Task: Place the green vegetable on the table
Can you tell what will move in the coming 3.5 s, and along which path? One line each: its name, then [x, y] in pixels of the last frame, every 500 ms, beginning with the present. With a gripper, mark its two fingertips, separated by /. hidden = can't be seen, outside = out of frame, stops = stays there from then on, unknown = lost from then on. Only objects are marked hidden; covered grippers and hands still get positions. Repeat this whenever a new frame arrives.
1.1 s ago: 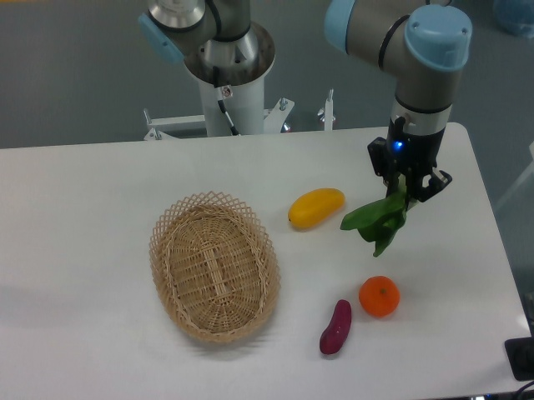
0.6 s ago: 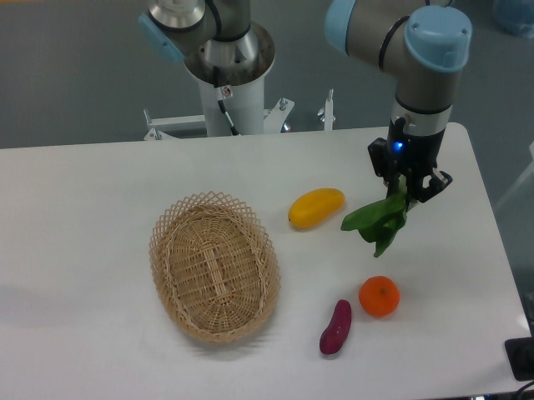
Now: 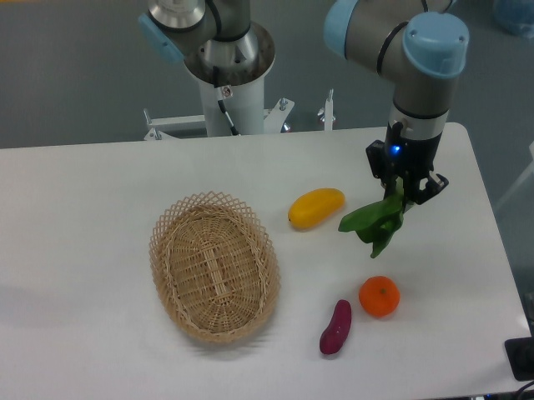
green bok choy: [378, 219] [383, 234] [385, 236] [379, 241] [377, 245] stops
gripper: [407, 207]/[390, 197] [407, 226]/[392, 214] [415, 229]/[403, 216] [405, 234]/[394, 221] [418, 240]/[390, 209] [453, 233]/[414, 206] [483, 207]/[434, 179] [491, 193]/[445, 163]

